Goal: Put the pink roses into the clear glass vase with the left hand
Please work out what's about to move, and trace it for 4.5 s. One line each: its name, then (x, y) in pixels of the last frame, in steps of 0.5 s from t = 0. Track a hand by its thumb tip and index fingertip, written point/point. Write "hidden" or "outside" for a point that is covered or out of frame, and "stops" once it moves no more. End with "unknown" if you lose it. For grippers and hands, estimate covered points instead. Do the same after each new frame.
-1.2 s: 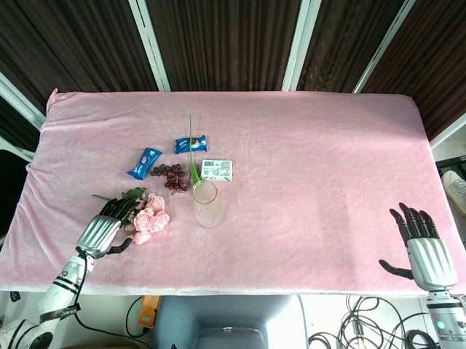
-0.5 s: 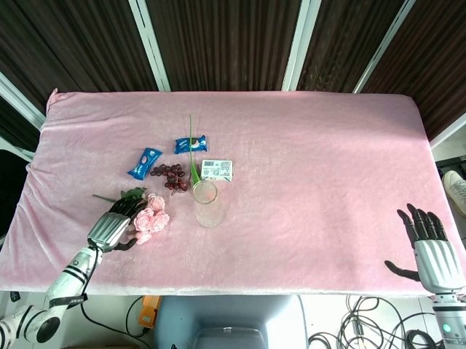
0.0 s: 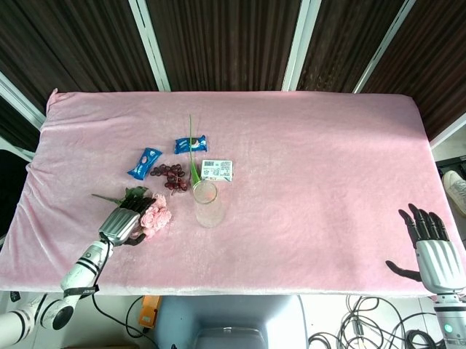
pink rose bouquet: (144, 212) (144, 211) (135, 199) (140, 184) (166, 164) (196, 159) (211, 160) (208, 166) (210, 172) (211, 176)
left robot hand: (144, 235)/(155, 199) (150, 228)/(153, 205) (144, 218)/(143, 195) (146, 205)/(135, 173) (173, 174)/(154, 144) (203, 166)/(184, 137) (218, 164)/(200, 137) (213, 171)/(199, 145) (211, 187)/(203, 150) (205, 206)/(201, 153)
right robot hand: (386, 262)/(400, 210) (386, 262)/(399, 210) (386, 263)/(398, 212) (385, 264)/(398, 212) (389, 263)/(403, 211) (391, 264)/(406, 212) (394, 266)/(410, 213) (400, 265)/(421, 212) (404, 263)/(428, 210) (403, 265)/(425, 212)

